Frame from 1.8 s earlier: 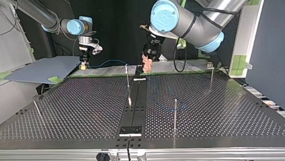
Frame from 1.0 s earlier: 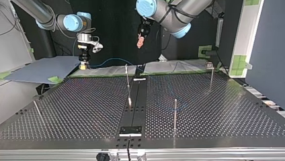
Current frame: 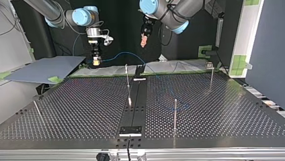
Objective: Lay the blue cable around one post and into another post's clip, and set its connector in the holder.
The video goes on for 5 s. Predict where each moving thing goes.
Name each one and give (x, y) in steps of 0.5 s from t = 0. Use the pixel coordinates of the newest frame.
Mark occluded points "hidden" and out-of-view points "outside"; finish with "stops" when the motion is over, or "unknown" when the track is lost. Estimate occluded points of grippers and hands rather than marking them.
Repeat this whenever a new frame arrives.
blue cable: (158, 81) (159, 81) (160, 81) (159, 82) (157, 84) (155, 84) (157, 83) (162, 81) (165, 80) (168, 80) (170, 80)
robot's left gripper: (144, 38) (143, 40) (139, 45) (135, 51) (130, 55) (125, 58) (128, 57) (127, 54) (131, 59) (133, 59) (137, 59)
robot's right gripper: (98, 62) (100, 62) (105, 60) (105, 61) (104, 62) (104, 61) (102, 62) (102, 62) (103, 61) (101, 61) (96, 63)

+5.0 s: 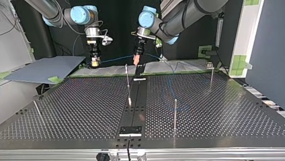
blue cable: (170, 80) (168, 80) (167, 81) (166, 82) (163, 84) (161, 85) (160, 87) (159, 87) (158, 87) (157, 87) (156, 87)
robot's left gripper: (137, 59) (135, 60) (136, 63) (140, 65) (137, 68) (138, 69) (137, 72) (139, 73) (136, 72) (136, 66) (133, 66)
robot's right gripper: (96, 63) (96, 64) (98, 66) (98, 66) (96, 67) (95, 67) (94, 70) stops

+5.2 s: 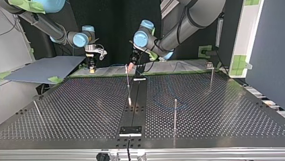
robot's left gripper: (132, 65) (131, 64) (126, 64) (123, 63) (123, 62) (123, 62) (123, 62) (127, 63) (135, 65) (145, 62) (159, 71)
robot's right gripper: (93, 70) (94, 70) (94, 70) (94, 70) (94, 70) (94, 70) (93, 70) (89, 75) (92, 72) (94, 70) (94, 70)

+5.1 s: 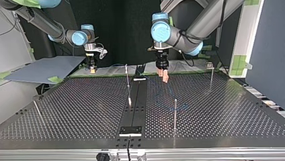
robot's left gripper: (163, 74) (175, 90) (195, 99) (195, 96) (192, 92) (186, 98) (189, 104) (190, 107) (188, 109) stops
robot's right gripper: (94, 70) (94, 70) (94, 70) (94, 70) (94, 70) (94, 70) (94, 70) (93, 70) (92, 70) (88, 70) (80, 73)

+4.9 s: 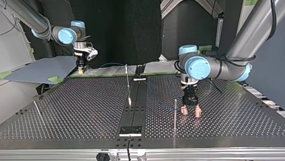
blue cable: (151, 89) (149, 89) (146, 89) (143, 89) stops
robot's right gripper: (83, 71) (70, 83) (52, 94) (37, 93) (31, 90) (29, 92) (32, 89) (33, 91) (36, 92) stops

